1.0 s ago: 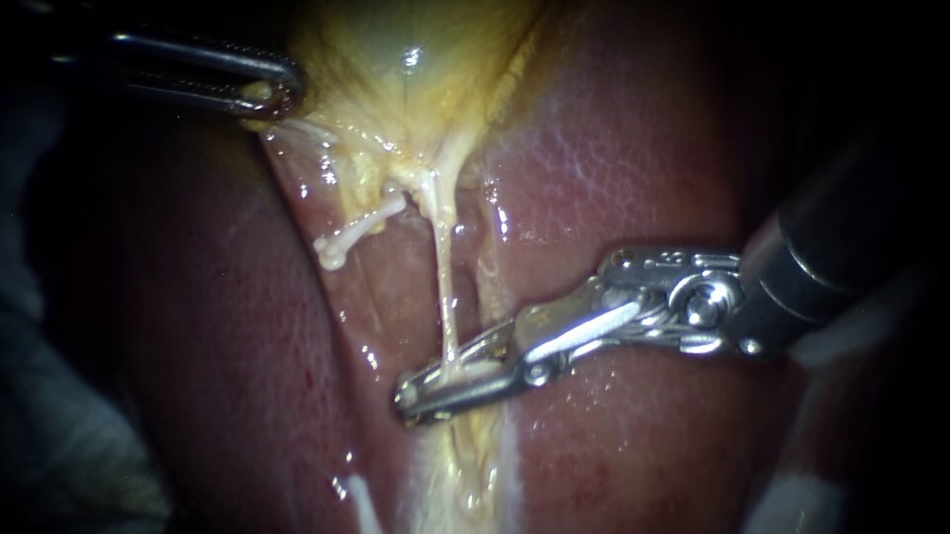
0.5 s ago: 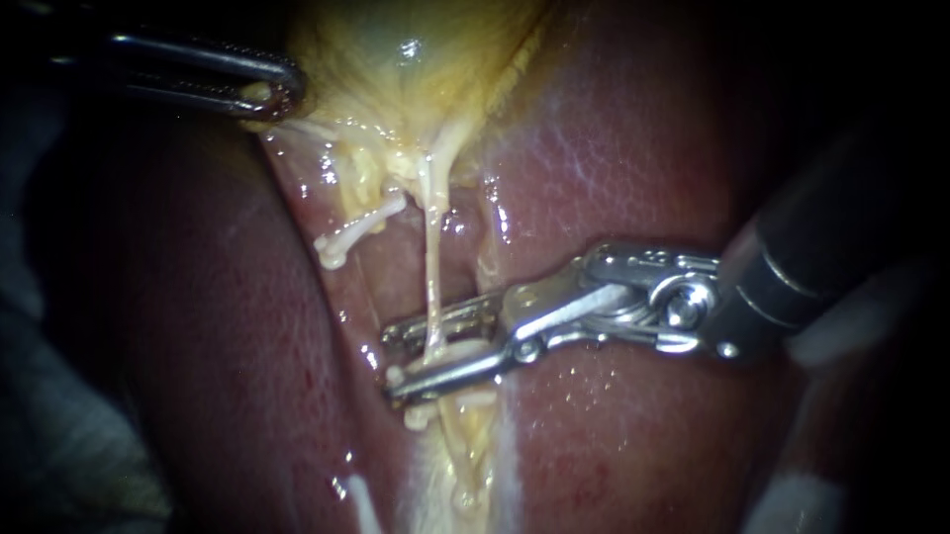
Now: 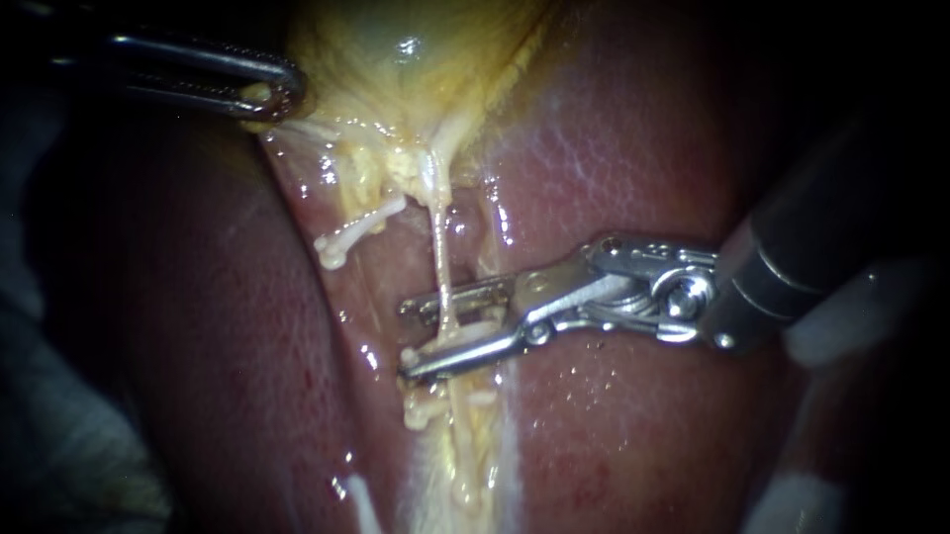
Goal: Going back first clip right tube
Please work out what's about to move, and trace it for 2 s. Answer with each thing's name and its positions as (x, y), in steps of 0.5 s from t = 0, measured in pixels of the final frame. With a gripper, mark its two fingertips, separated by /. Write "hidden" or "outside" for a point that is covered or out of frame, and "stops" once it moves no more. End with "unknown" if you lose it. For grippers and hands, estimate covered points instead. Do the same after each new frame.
white surgical clip: (450, 343) (448, 362) (451, 352) stops
right gripper: (402, 309)/(404, 375) (419, 352)/(420, 429) (436, 324)/(440, 406) (499, 286)/(502, 376) (561, 268)/(563, 362)

